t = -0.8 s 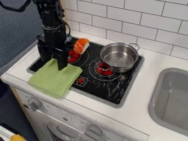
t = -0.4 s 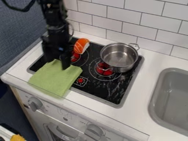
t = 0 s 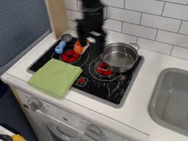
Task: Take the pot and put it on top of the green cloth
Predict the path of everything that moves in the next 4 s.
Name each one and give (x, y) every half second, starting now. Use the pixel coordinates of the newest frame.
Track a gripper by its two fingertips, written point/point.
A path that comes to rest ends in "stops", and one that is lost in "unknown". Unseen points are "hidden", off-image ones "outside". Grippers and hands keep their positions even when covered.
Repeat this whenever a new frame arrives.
silver metal pot: (119, 58) (119, 58) (119, 58) (119, 58) (118, 57) (99, 48) (63, 58) (47, 68) (50, 71)
black robot gripper: (83, 47)/(98, 57) (109, 55)/(124, 67) (123, 61)/(139, 73) (125, 66)/(134, 75) (127, 67)/(132, 72) (110, 57)/(114, 60) (74, 67)/(77, 71) (57, 78)/(60, 82) (58, 74)/(66, 80)

